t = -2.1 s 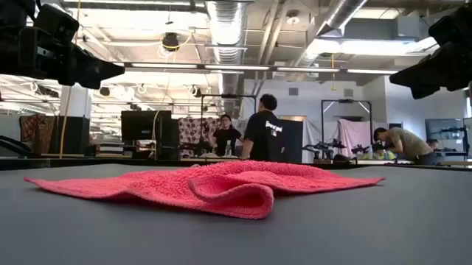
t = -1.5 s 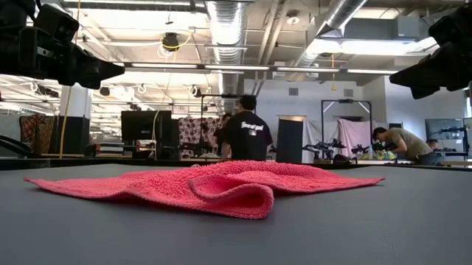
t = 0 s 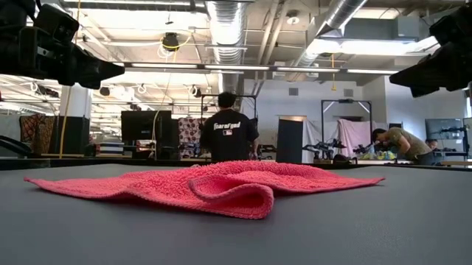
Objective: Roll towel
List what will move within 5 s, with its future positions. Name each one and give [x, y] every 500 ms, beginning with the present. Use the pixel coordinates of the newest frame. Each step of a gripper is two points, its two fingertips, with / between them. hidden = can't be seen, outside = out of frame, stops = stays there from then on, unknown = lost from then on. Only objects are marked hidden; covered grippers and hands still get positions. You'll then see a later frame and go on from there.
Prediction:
pink towel: [211, 186] [211, 186] [211, 186] [211, 186] [211, 186] [214, 185] [217, 184] [220, 183] [253, 136] [239, 110] [238, 131]
robot's left gripper: [122, 71]/[122, 71] [123, 61]/[123, 61] [129, 46]/[129, 46] [152, 82]/[152, 82] [207, 121]/[206, 122] [216, 155]/[215, 156] [213, 173]/[211, 174] [211, 159]/[211, 159] [203, 76]/[203, 76] [181, 39]/[181, 39] [141, 23]/[141, 23]
robot's right gripper: [385, 94]/[384, 94] [383, 88]/[381, 87] [383, 26]/[381, 28] [356, 66]/[355, 68] [329, 112]/[328, 114] [332, 168]/[337, 171] [346, 204]/[355, 204] [338, 166]/[339, 167] [300, 80]/[300, 80] [305, 61]/[305, 61] [355, 68]/[355, 68]

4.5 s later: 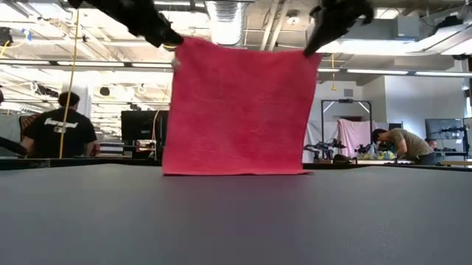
pink towel: [239, 110] [238, 131] [236, 153] [235, 168] [241, 175] [243, 177] [244, 177] [248, 160] [224, 171] [193, 189] [194, 185]
robot's left gripper: [181, 39]/[181, 39] [141, 23]/[141, 23] [141, 107]/[141, 107] [137, 132]/[137, 132] [153, 110]/[146, 106] [122, 159]/[108, 159] [119, 182]/[108, 185] [108, 180]/[108, 180] [115, 125]/[110, 127] [135, 119]/[130, 118] [112, 185]/[111, 185]
robot's right gripper: [305, 61]/[305, 61] [355, 68]/[355, 68] [315, 119]/[315, 119] [308, 170]/[307, 169] [308, 143]/[306, 139] [339, 136]/[326, 135] [359, 194]/[348, 183] [317, 163]/[314, 165] [278, 67]/[265, 93] [294, 154]/[272, 146] [228, 196]/[227, 196]

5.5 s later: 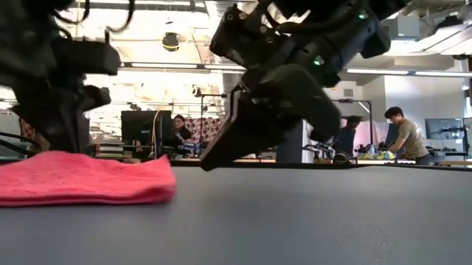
robot's left gripper: [76, 151]/[75, 151] [46, 96]/[24, 85] outside outside outside outside outside outside outside outside outside
robot's right gripper: [194, 174]/[194, 171] [191, 166]/[182, 158] [177, 197]/[162, 174] [158, 213]/[151, 194] [165, 222]/[165, 221] [164, 210]/[165, 211] [172, 214]/[173, 216] [170, 213]/[171, 214] [170, 213]/[171, 215] [166, 205]/[171, 215] [195, 158]/[192, 166]

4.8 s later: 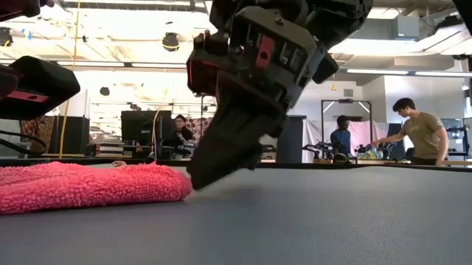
robot's right gripper: [180, 178]/[182, 191] [173, 151]/[160, 139] [159, 195]/[151, 177] [154, 218]/[153, 209] [166, 215]/[166, 216] [171, 211]/[171, 213] [170, 211]/[170, 212] [169, 210]/[170, 212] [170, 211]/[170, 213] [176, 217]/[177, 219] [184, 223]/[185, 225]

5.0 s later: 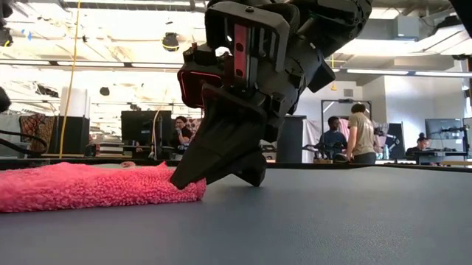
pink towel: [83, 187] [83, 187] [83, 186] [83, 182] [82, 180] [81, 180] [80, 181] [79, 180] [85, 178] [89, 178] [90, 179]
robot's left gripper: outside outside outside outside outside outside outside outside outside outside [17, 108]/outside
robot's right gripper: [184, 223]/[185, 225] [182, 224]/[184, 226] [174, 214]/[179, 223] [199, 202]/[202, 212] [180, 133]/[181, 134] [162, 166]/[161, 155] [162, 188]/[161, 175] [163, 213]/[163, 211] [186, 216]/[186, 218] stops

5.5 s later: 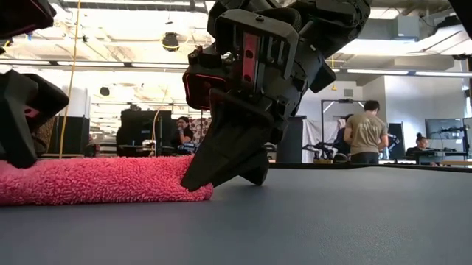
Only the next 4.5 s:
pink towel: [91, 180] [110, 180] [128, 180] [143, 179] [144, 179] [145, 180] [147, 181] [146, 181] [145, 182] [141, 185]
robot's left gripper: [24, 160]/outside [28, 171]/[14, 170] [28, 176]/[20, 176] [59, 165]/[57, 165] [79, 98]/[77, 97] [108, 185]/[108, 185] [97, 198]/[97, 198] [93, 201]/[93, 201] [92, 203]/[92, 203] [87, 207]/[87, 207]
robot's right gripper: [186, 216]/[187, 218] [183, 211]/[188, 220] [202, 200]/[210, 215] [210, 188]/[217, 199] [211, 187]/[218, 198] [214, 188]/[221, 199] [240, 191]/[244, 196] [231, 137]/[224, 138] [221, 180]/[211, 166] [227, 216]/[214, 199]

